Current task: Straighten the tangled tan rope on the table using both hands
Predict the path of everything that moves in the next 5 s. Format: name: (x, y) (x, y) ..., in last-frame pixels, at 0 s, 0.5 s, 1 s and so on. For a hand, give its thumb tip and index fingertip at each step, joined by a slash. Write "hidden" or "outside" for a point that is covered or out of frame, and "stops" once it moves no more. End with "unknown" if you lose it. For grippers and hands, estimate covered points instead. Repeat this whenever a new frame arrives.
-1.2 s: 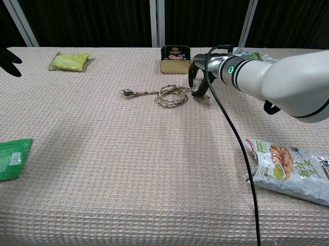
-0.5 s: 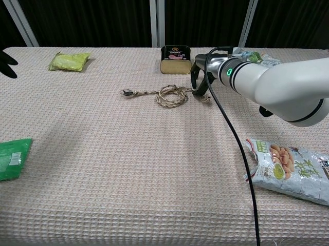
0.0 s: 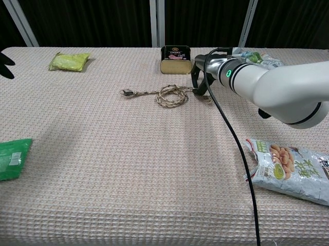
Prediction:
tan braided rope: (168, 95) (181, 90) (211, 83) (213, 83) (214, 83) (212, 84) (186, 79) (173, 84) (173, 101) (177, 103) (177, 103)
left robot hand: (0, 97)/(13, 78) (65, 84)/(80, 57) (135, 92)/(142, 77) (155, 95)/(158, 89) (156, 94)/(156, 91) (138, 84)/(138, 81) (54, 73)/(54, 69) (27, 87)/(28, 85) (21, 95)/(23, 89) (6, 88)/(14, 66) outside
right robot hand: (193, 91)/(196, 88) (223, 67)/(225, 64) (264, 65)/(267, 61) (265, 66)/(268, 62) (266, 65)/(269, 62) (280, 63)/(283, 60) outside outside outside outside outside

